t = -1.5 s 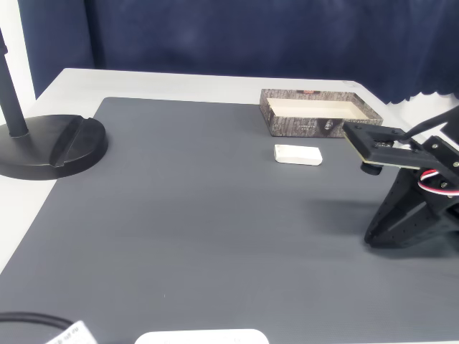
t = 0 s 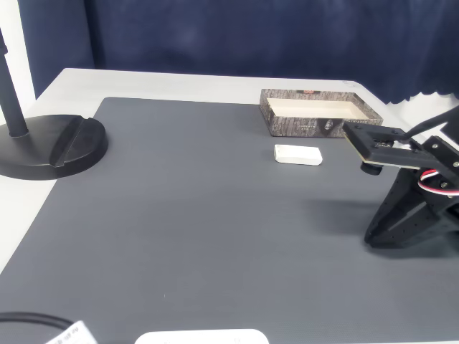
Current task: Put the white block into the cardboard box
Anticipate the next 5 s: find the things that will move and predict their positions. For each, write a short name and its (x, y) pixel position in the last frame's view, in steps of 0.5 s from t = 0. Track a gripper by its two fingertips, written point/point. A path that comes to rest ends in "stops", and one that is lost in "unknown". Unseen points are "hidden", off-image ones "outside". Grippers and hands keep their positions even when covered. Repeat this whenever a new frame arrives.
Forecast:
black robot gripper: (371, 246)/(365, 240) (371, 246)/(365, 240) (371, 246)/(365, 240) (371, 228)/(365, 222) (361, 198)/(355, 192) (348, 165)/(343, 160) (333, 138)/(329, 134) (309, 133)/(305, 129) (304, 135)/(301, 130) (305, 139)/(301, 133) (305, 143)/(301, 136)

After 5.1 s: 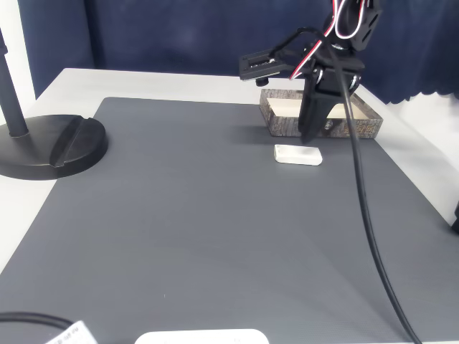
white block: (298, 155) (298, 155) (298, 155) (298, 155) (298, 155) (298, 155) (298, 155) (297, 154) (297, 154) (307, 133) (317, 113)
black robot gripper: (305, 143)/(301, 136) (306, 148)/(300, 134) (307, 153)/(300, 133) (304, 158)/(297, 138) (301, 164)/(295, 143) (299, 167)/(293, 148) (298, 166)/(293, 148) (297, 164)/(293, 147) (297, 162)/(293, 147) (306, 140)/(304, 127) (315, 119)/(314, 108)

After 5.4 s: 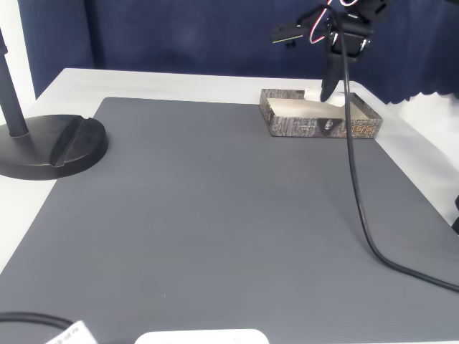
white block: (325, 96) (320, 102) (316, 108) (311, 113) (310, 116) stops
black robot gripper: (322, 102)/(322, 92) (319, 108)/(317, 96) (316, 113)/(312, 101) (313, 119)/(307, 105) (312, 122)/(305, 108) (314, 124)/(304, 109) (316, 126)/(304, 111) (314, 123)/(301, 104) (317, 112)/(305, 92) (323, 98)/(312, 76) (332, 106)/(322, 85)

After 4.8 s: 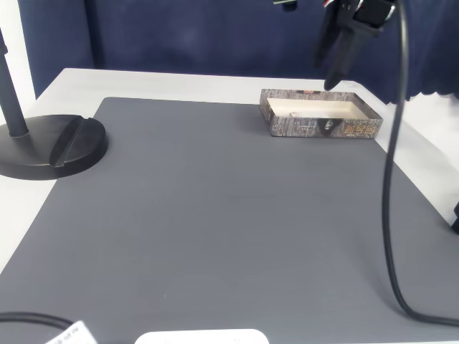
black robot gripper: (327, 90)/(316, 67) (340, 130)/(331, 113) (353, 171)/(345, 159) (366, 211)/(359, 205) (361, 218)/(354, 211) (356, 224)/(349, 217) (354, 231)/(347, 224) (362, 237)/(354, 230) (369, 244)/(362, 237) (372, 248)/(365, 241) (375, 252)/(368, 246)

